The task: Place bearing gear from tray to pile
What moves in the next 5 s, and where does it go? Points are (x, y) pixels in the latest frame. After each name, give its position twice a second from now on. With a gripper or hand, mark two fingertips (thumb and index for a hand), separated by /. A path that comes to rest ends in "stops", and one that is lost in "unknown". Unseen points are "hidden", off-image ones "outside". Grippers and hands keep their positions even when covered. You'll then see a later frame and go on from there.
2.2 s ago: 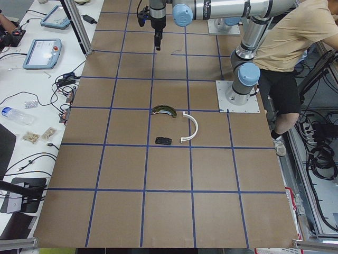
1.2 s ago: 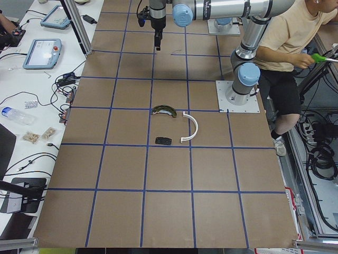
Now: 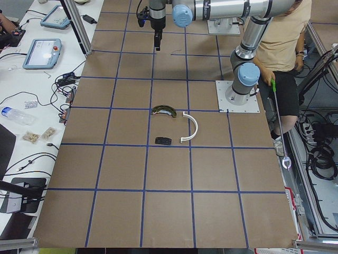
robot's right gripper: outside outside outside outside outside outside outside outside outside (152, 15)/(152, 14) (160, 41)/(160, 39)

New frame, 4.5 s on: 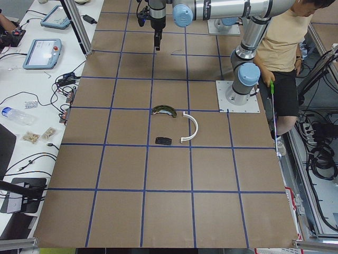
hand on the right: (295, 69)/(297, 75) (296, 70)/(298, 75) (296, 70)/(298, 76) outside outside outside outside outside outside (297, 83)/(296, 89) (297, 85)/(297, 91)
robot's left gripper: (158, 51)/(160, 40) (158, 51)/(160, 40) (157, 52)/(159, 41) (154, 53)/(155, 42) (155, 52)/(155, 41) (157, 49)/(159, 39) (162, 52)/(164, 43) (163, 55)/(165, 47) (164, 57)/(166, 50) (165, 57)/(166, 51) (165, 56)/(166, 54)
robot's right gripper: (153, 17)/(153, 15) (161, 42)/(161, 40) (166, 53)/(166, 50) (164, 54)/(165, 50) (151, 32)/(152, 25) (148, 3)/outside outside outside outside outside outside

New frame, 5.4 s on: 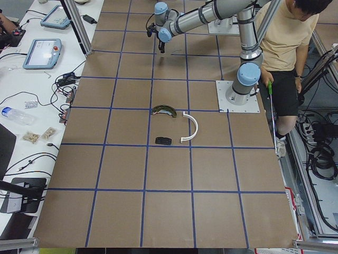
small black bearing gear: (163, 51) (158, 67) (152, 82) (150, 96) (156, 109) (162, 118) (164, 119) stops
small black bearing gear: hidden hidden hidden (150, 10) (156, 33) (162, 53) (164, 59) stops
hand on the right: (296, 87)/(298, 93) (297, 86)/(298, 92) (297, 85)/(298, 91) (297, 83)/(298, 88) (296, 76)/(297, 80) (296, 70)/(297, 74) outside outside outside (296, 68)/(297, 71) outside
robot's left gripper: (162, 53)/(163, 51) (147, 56)/(147, 53) (143, 78)/(143, 75) (151, 101)/(151, 98) (158, 117)/(158, 114) (162, 120)/(162, 117) (164, 121)/(164, 118) (164, 122)/(164, 117) (155, 119)/(156, 107) (144, 84)/(145, 72) (149, 61)/(151, 52)
robot's right gripper: outside outside outside (148, 11)/(148, 10) (153, 37)/(154, 35) (163, 54)/(163, 52) (162, 55)/(163, 52) (152, 31)/(155, 24) (159, 2)/outside outside outside

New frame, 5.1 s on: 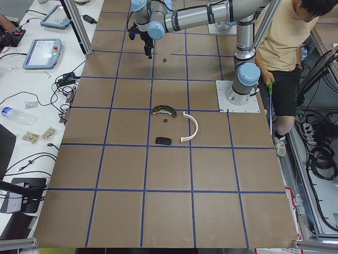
small black bearing gear: (164, 60) (164, 60) (164, 60) (164, 60) (164, 60) (162, 63) (155, 72) (148, 82) (145, 92) (152, 105) (159, 118)
hand on the left: (274, 82)/(268, 87) (275, 81)/(270, 87) (276, 80)/(272, 86) (283, 82)/(279, 88) (296, 86)/(291, 92) (305, 88)/(298, 95) stops
robot's left gripper: (150, 60)/(152, 50) (158, 58)/(159, 49) (162, 62)/(163, 53) (163, 64)/(165, 56) (164, 65)/(165, 58) (163, 63)/(164, 60) (155, 62)/(155, 59) (142, 71)/(142, 68) (148, 99)/(148, 96) (158, 119)/(158, 116) (162, 124)/(163, 120)

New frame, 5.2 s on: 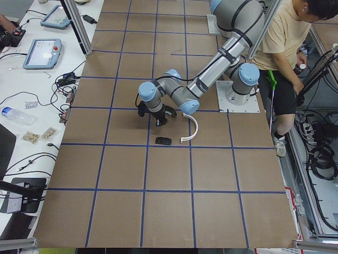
hand on the left: (303, 87)/(298, 94) (303, 85)/(299, 92) (304, 84)/(300, 90) (305, 82)/(301, 88) (304, 75)/(300, 81) (304, 68)/(299, 75) (303, 68)/(298, 74) (303, 67)/(298, 75) (296, 71)/(292, 78) (285, 76)/(282, 84) (276, 81)/(273, 88)
hand on the right: (299, 63)/(304, 66) (298, 65)/(302, 68) (298, 67)/(300, 71) (297, 69)/(298, 74) outside outside outside outside outside outside (295, 66)/(294, 73)
robot's left gripper: (164, 124)/(164, 120) (165, 124)/(166, 121) (166, 124)/(167, 121) (166, 125)/(167, 121) (165, 127)/(166, 121) (161, 127)/(163, 114) (156, 109)/(157, 96) (153, 75)/(154, 64) (155, 57)/(157, 47) (159, 47)/(161, 36) (163, 45)/(164, 34)

